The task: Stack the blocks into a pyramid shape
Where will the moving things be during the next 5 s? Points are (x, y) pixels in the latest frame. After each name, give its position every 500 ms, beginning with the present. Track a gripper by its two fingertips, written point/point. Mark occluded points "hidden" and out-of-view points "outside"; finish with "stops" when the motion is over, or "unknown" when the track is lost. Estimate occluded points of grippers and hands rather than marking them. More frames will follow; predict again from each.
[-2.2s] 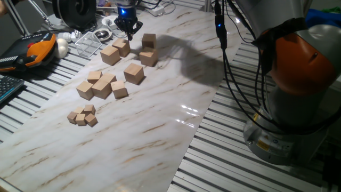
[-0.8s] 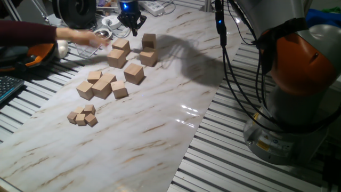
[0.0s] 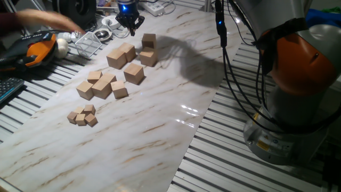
gripper: (132, 34)/(132, 34) (133, 35)/(133, 35) (132, 36)/(132, 36) (131, 38)/(131, 38) (131, 40)/(131, 40) (131, 40)/(131, 40) (131, 40)/(131, 40) (129, 40)/(129, 40) (124, 44)/(124, 44) (121, 44)/(126, 45) (117, 45)/(129, 48)

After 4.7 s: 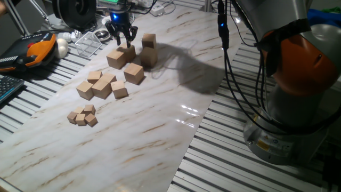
gripper: (120, 44)/(127, 46) (115, 43)/(131, 47) (114, 42)/(132, 46) (114, 42)/(132, 46) (114, 43)/(132, 46) (114, 43)/(132, 46) (111, 43)/(128, 47) (108, 47)/(125, 52) (108, 49)/(124, 54) (107, 50)/(123, 55) (106, 51)/(123, 56)

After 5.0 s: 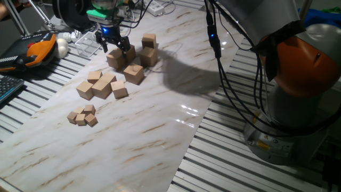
gripper: (106, 51)/(123, 56) (107, 53)/(123, 58) (110, 56)/(121, 59) (111, 56)/(121, 60) (111, 55)/(121, 59) (112, 55)/(122, 59) (112, 56)/(122, 60) stops

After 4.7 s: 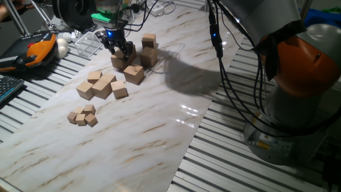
gripper: (114, 56)/(125, 60) (114, 56)/(125, 60) (114, 56)/(125, 60) (114, 56)/(125, 60) (111, 53)/(127, 59) (111, 51)/(128, 56) (112, 50)/(129, 55) (110, 47)/(126, 52) (111, 51)/(121, 54) (112, 54)/(116, 55) (112, 59)/(112, 59)

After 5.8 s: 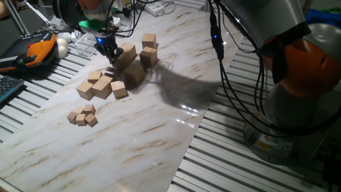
gripper: (112, 62)/(112, 62) (113, 62)/(113, 62) (113, 61)/(113, 61) (113, 61)/(113, 61) (113, 62)/(113, 62) (111, 55)/(111, 55) (113, 50)/(114, 51) (112, 46)/(120, 49) (110, 42)/(126, 47) (112, 44)/(129, 49) (113, 45)/(129, 50)

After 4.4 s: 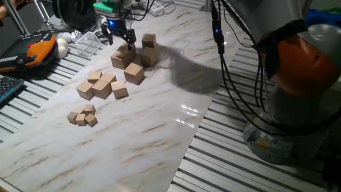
gripper: (111, 43)/(128, 48) (113, 45)/(129, 50) (113, 46)/(129, 51) (114, 47)/(130, 52) (115, 48)/(131, 53) (115, 49)/(131, 54) (115, 49)/(131, 54) (116, 51)/(130, 55) (117, 51)/(129, 55) stops

